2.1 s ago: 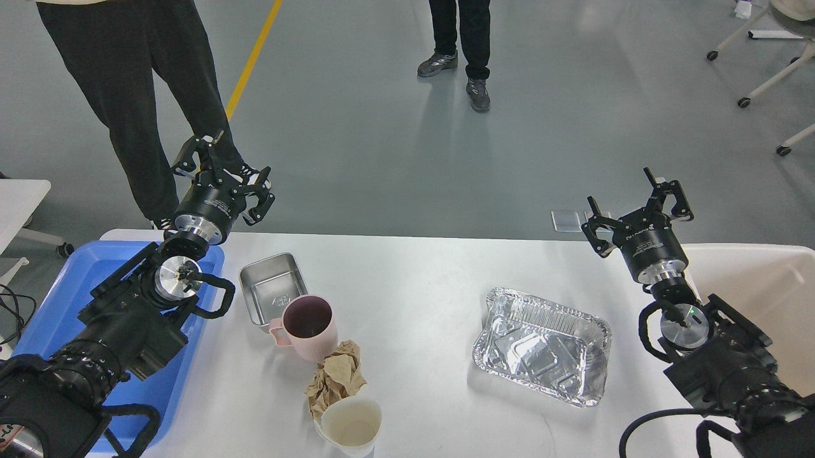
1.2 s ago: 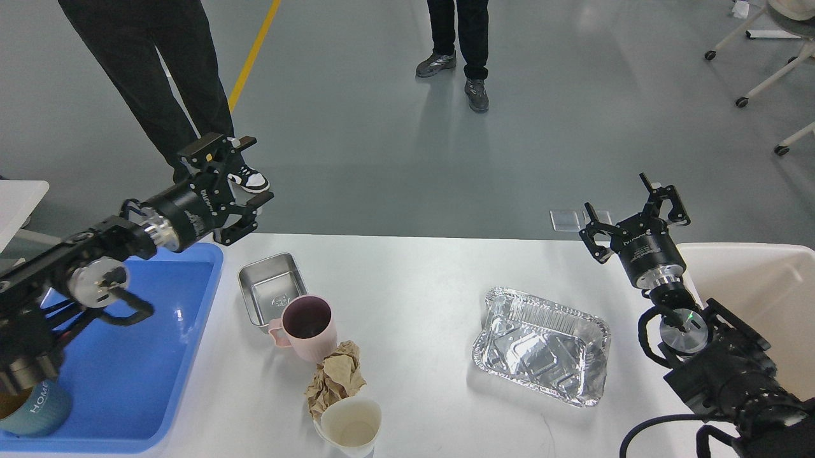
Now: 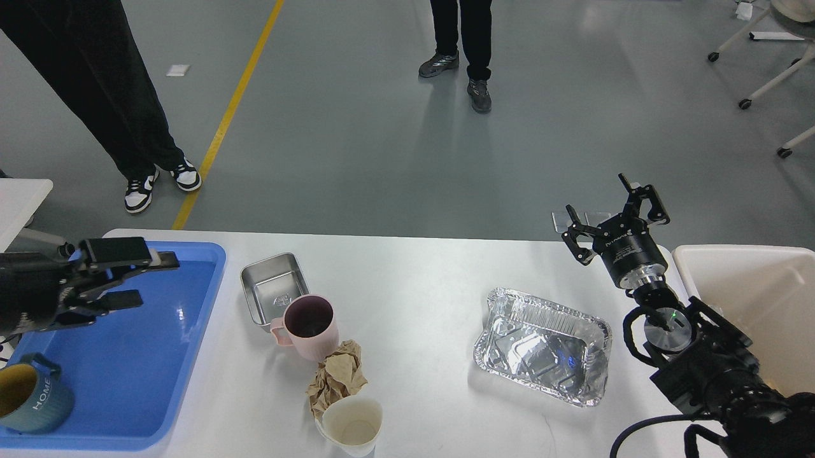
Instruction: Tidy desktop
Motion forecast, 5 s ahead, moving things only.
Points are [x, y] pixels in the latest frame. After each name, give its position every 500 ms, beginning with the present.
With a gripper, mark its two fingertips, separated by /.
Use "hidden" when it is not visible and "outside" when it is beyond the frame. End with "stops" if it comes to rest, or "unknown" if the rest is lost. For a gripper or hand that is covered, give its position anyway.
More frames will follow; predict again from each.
pink mug: [307, 327] [307, 327] [307, 327] [307, 327] [313, 331] [308, 335] [239, 267] [155, 207] [123, 335] [107, 395] [107, 393]
crumpled brown paper: [336, 379] [336, 379] [336, 379] [336, 379] [337, 380] [348, 398] stops
robot's left gripper: [188, 260]/[152, 294] [289, 285]/[250, 303] [304, 314]/[270, 327] [312, 327]/[282, 336] [301, 334]/[296, 335] [289, 340]/[289, 340] [178, 204]/[178, 204] [96, 212]/[96, 212] [66, 340]/[66, 340] [77, 385]/[77, 385] [78, 382]/[76, 383]

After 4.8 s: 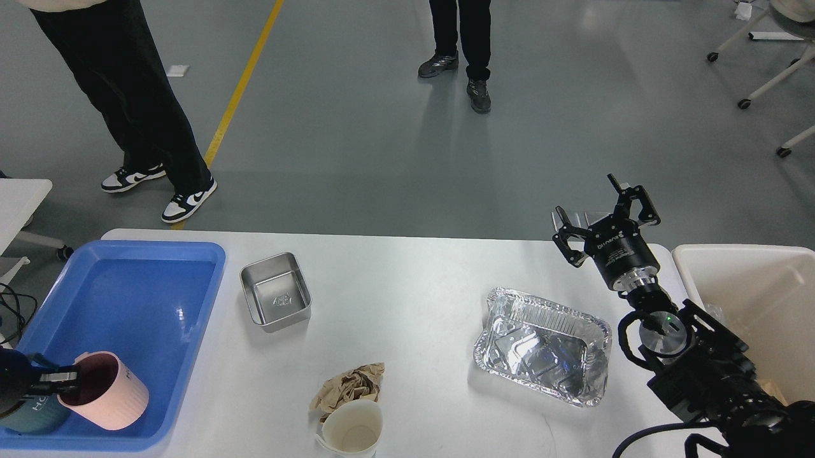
robot's left gripper: [74, 383]/[74, 383] [101, 380]/[73, 384] [120, 341]/[67, 353] [176, 209]/[142, 238] [247, 201]/[231, 240] [124, 240]/[82, 272] outside outside [171, 246]/[123, 261] [234, 271]/[196, 284] [260, 289]/[233, 299]
robot's right gripper: [605, 172]/[558, 202] [605, 172]/[558, 201] [603, 168]/[556, 197] [603, 167]/[556, 197] [602, 168]/[556, 199] [595, 173]/[551, 205] [593, 168]/[548, 200] [590, 169]/[547, 201] [579, 166]/[535, 199] stops

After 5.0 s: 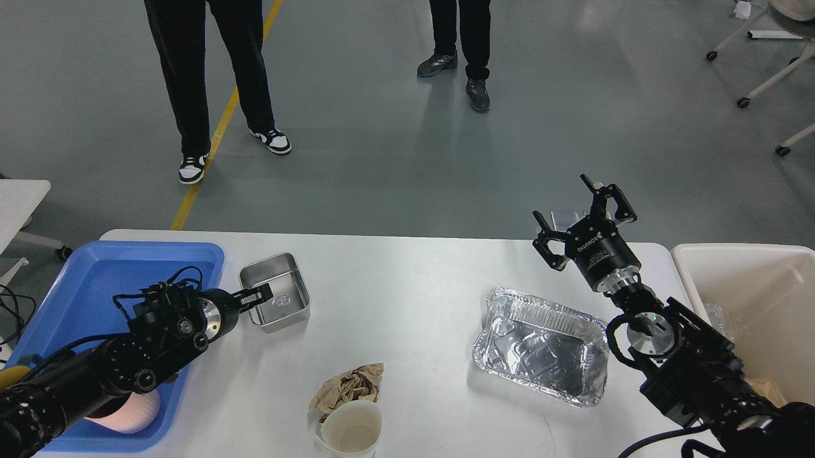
small steel container: [274, 291] [277, 288] [281, 285] [205, 197] [69, 179] [79, 243] [117, 267] [133, 297] stops
robot's left gripper: [261, 290]/[234, 300] [252, 297]/[252, 297] [266, 298]/[266, 298] [150, 148]/[150, 148] [37, 181]/[37, 181] [52, 250]/[51, 250] [88, 277]/[84, 279] [105, 299]/[95, 303] [107, 273]/[61, 297] [52, 121]/[18, 159] [177, 84]/[162, 128]

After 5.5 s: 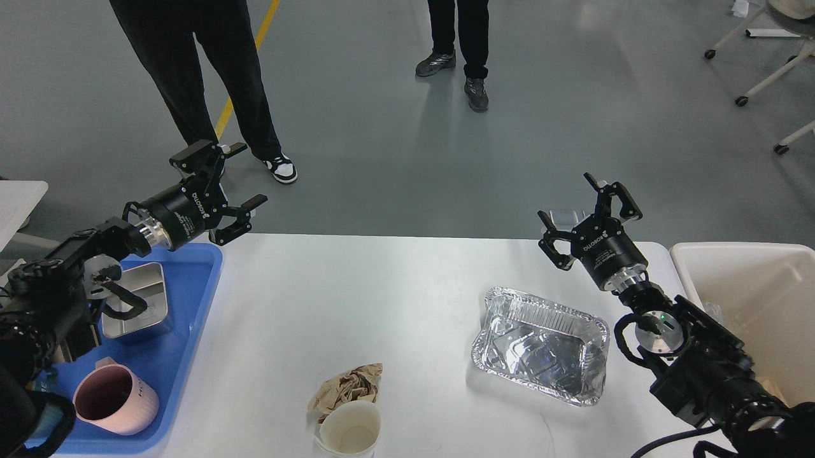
aluminium foil tray: [541, 346] [541, 346] [541, 346] [541, 346] [541, 346] [541, 346] [541, 346] [541, 346] [537, 303] [518, 269] [494, 248]
robot's left gripper: [247, 146]/[264, 193] [254, 173]/[287, 211] [269, 188]/[302, 226] [298, 201]/[330, 238] [295, 211]/[328, 247] [284, 232]/[316, 267] [275, 240]/[308, 275] [274, 241]/[306, 276] stops
robot's right gripper: [580, 170]/[539, 205] [589, 172]/[547, 206] [627, 196]/[620, 242] [791, 314]/outside [771, 324]/outside [618, 348]/[657, 376] [580, 345]/[618, 365] [588, 355]/[588, 355] [583, 326]/[583, 326] [545, 256]/[545, 256] [548, 229]/[548, 229]

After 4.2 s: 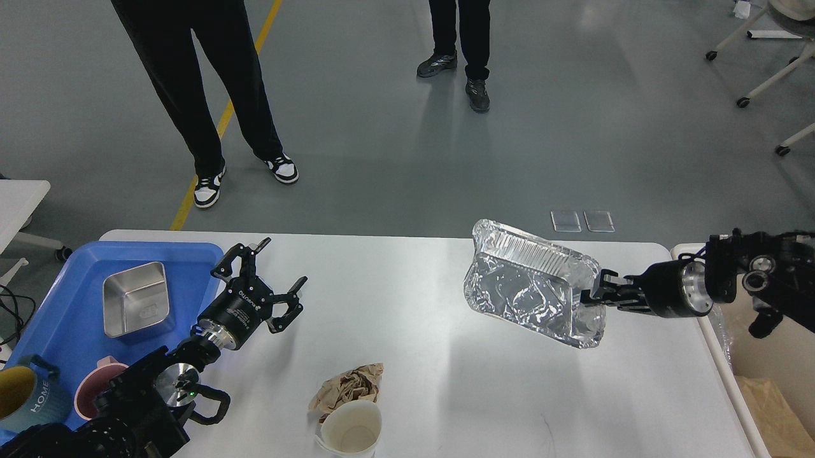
aluminium foil tray: [535, 284] [510, 262] [486, 241] [467, 230] [458, 227] [457, 214] [465, 223] [468, 234] [464, 237] stops
robot's left gripper: [273, 240]/[305, 276] [270, 238]/[303, 273] [266, 237]/[300, 271] [247, 232]/[282, 265] [235, 217]/[257, 260] [181, 206]/[204, 252] [97, 159]/[100, 214] outside [98, 239]/[48, 264] [303, 362]/[257, 362] [331, 419]/[290, 406]
robot's right gripper: [576, 289]/[576, 289] [545, 263]/[545, 263] [532, 214]/[532, 214] [520, 214]/[520, 214] [522, 219]/[522, 219] [510, 232]/[510, 232] [519, 247]/[519, 247] [519, 252]/[519, 252] [515, 252]/[515, 252] stops

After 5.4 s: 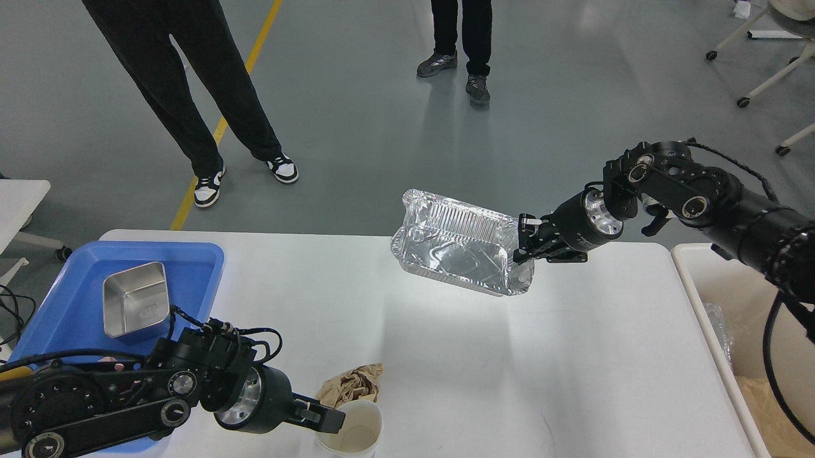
white paper cup: [350, 431] [348, 431] [360, 385] [390, 241] [417, 106] [464, 185] [484, 228] [484, 230] [475, 243] [471, 245] [467, 250]
robot's left gripper: [342, 416]/[312, 405] [337, 423]/[337, 423] [347, 384]/[347, 384] [389, 182]/[389, 182] [403, 105]/[403, 105] [458, 208]/[458, 208] [489, 222]/[452, 222] [541, 138]/[482, 148] outside [301, 123]/[248, 129] [113, 205]/[82, 235]

